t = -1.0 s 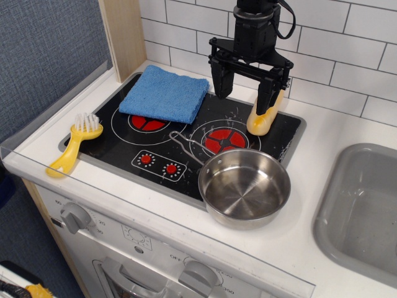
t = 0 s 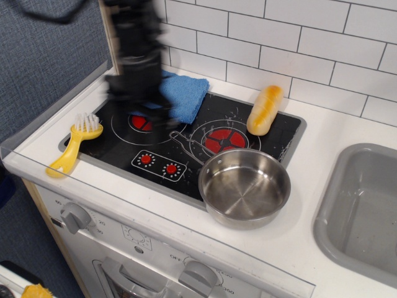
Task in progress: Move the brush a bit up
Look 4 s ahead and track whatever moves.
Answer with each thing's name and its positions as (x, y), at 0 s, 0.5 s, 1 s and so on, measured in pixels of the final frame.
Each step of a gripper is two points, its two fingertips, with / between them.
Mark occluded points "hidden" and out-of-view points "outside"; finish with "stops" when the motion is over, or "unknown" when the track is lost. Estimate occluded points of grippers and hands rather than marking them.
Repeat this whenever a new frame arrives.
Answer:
yellow brush with white bristles: (76, 143) (76, 143) (76, 143) (75, 143) (74, 142) (76, 129) (115, 104) (118, 114) (122, 124)
black robot gripper: (122, 127)/(159, 143) (38, 151)/(73, 167) (35, 150)/(71, 162) (43, 159)/(75, 170) (45, 159)/(68, 168) (52, 147)/(70, 154) (91, 123)/(112, 130) (113, 138)/(127, 143) (135, 152)/(143, 156)

